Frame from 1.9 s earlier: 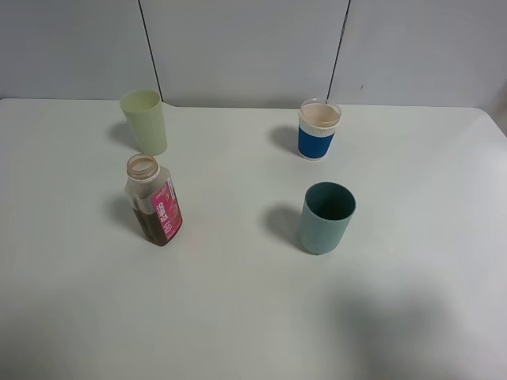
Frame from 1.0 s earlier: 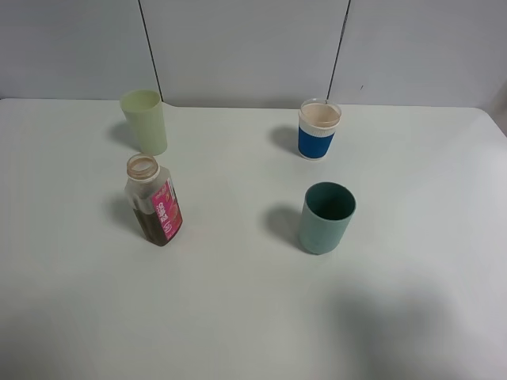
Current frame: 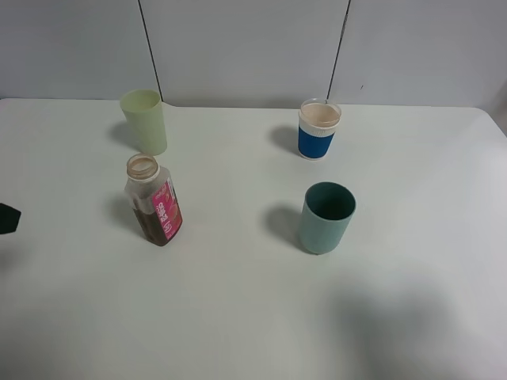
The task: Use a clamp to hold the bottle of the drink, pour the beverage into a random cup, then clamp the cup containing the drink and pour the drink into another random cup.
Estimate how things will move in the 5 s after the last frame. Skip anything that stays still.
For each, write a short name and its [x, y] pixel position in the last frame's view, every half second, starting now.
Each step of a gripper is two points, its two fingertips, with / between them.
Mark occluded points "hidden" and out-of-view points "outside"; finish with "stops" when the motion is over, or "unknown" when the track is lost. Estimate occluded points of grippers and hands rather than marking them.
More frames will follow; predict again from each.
black robot gripper: [20, 214]/[0, 190] [77, 251]/[33, 216] [118, 268]/[60, 227] [139, 257]/[84, 217] [162, 244]/[109, 206] [179, 224]/[122, 194] [180, 226]/[124, 193] [186, 221]/[129, 190] [182, 214]/[136, 191] [173, 214]/[139, 196] [170, 211]/[136, 193]

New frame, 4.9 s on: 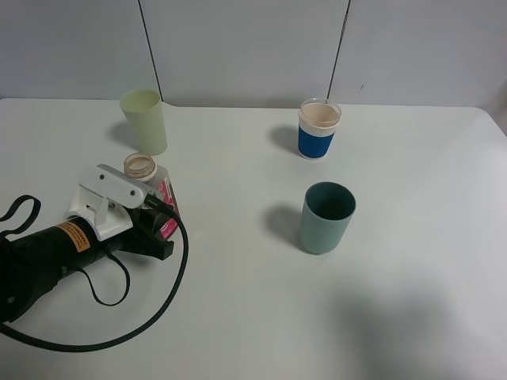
drink bottle with pink label: [152, 200] [140, 186] [114, 152] [110, 123] [128, 100] [180, 97] [242, 130] [271, 156] [277, 162] [276, 160] [274, 158]
black robot gripper: [172, 215]/[139, 197] [161, 198]/[126, 181] [136, 167]/[99, 151] [131, 140]/[95, 121] [146, 120]/[111, 96] [192, 126]/[164, 91] [252, 160]/[227, 117] [276, 182]/[258, 137] [277, 184]/[268, 139] [274, 181]/[269, 135] [271, 177]/[270, 130]

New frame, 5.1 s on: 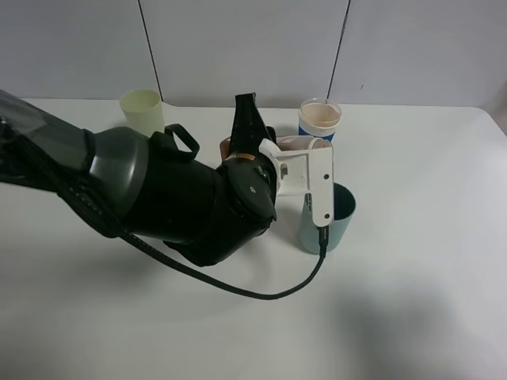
drink bottle with pink label: [273, 157] [278, 151] [283, 145] [286, 138] [285, 133] [287, 130] [286, 126] [285, 123] stops
black robot gripper: [269, 176]/[269, 129] [272, 170]/[276, 125] [274, 165]/[281, 121] [274, 159]/[285, 116] [273, 154]/[286, 112] [274, 151]/[289, 110] [273, 148]/[289, 107] [272, 144]/[289, 104] stops

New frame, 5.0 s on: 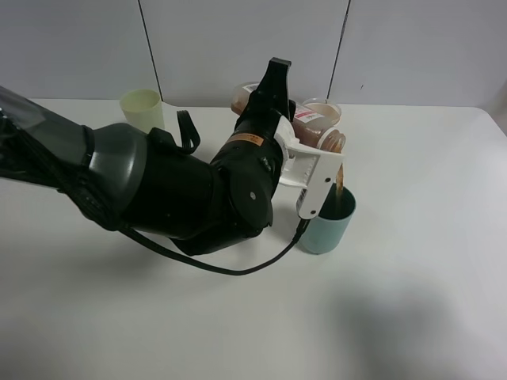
drink bottle with pink label: [286, 120] [284, 118] [285, 118] [284, 116] [284, 116] [285, 116] [285, 116] [285, 115] [287, 113] [292, 105] [297, 98]
black robot gripper: [272, 141]/[292, 102] [271, 139]/[292, 101] [271, 139]/[292, 101] [270, 137]/[291, 99] [269, 136]/[291, 99] [269, 136]/[293, 99] [269, 135]/[295, 100] [269, 134]/[297, 100] [271, 131]/[301, 101] [275, 124]/[308, 95] [280, 118]/[313, 91]

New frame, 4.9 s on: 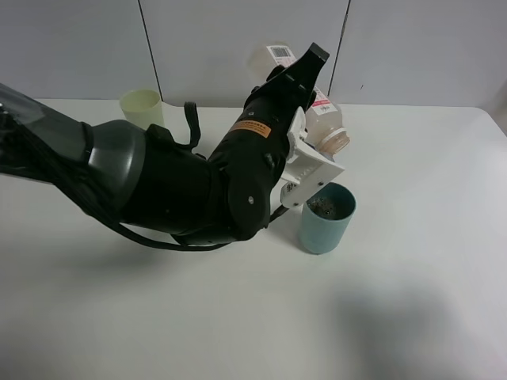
drink bottle with pink label: [296, 97] [298, 103] [305, 111] [309, 51] [238, 32] [143, 64] [86, 97] [87, 128] [104, 147] [112, 157] [116, 161]
black robot gripper: [280, 117]/[314, 91] [281, 123]/[311, 93] [292, 131]/[296, 82] [305, 80]/[281, 46] [260, 51]/[218, 29] [170, 83]/[124, 65] [114, 116]/[70, 98] [113, 144]/[74, 127] [128, 161]/[90, 145] [135, 169]/[99, 153] [139, 173]/[103, 158]

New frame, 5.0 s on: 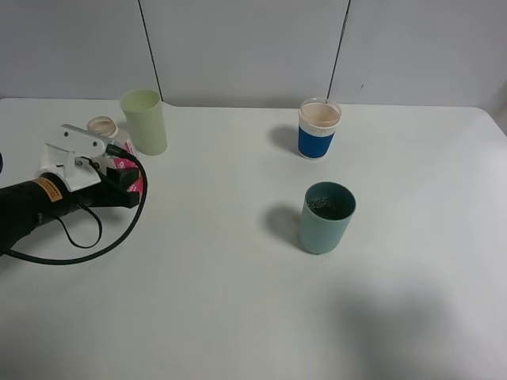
drink bottle with pink label: [116, 161] [122, 163] [126, 163] stops
black robot gripper: [139, 173]/[103, 158] [141, 174]/[107, 158] [150, 177]/[103, 154] [147, 182]/[94, 155] [131, 172]/[77, 144] [74, 119]/[33, 94] [31, 78]/[0, 55] outside outside outside outside

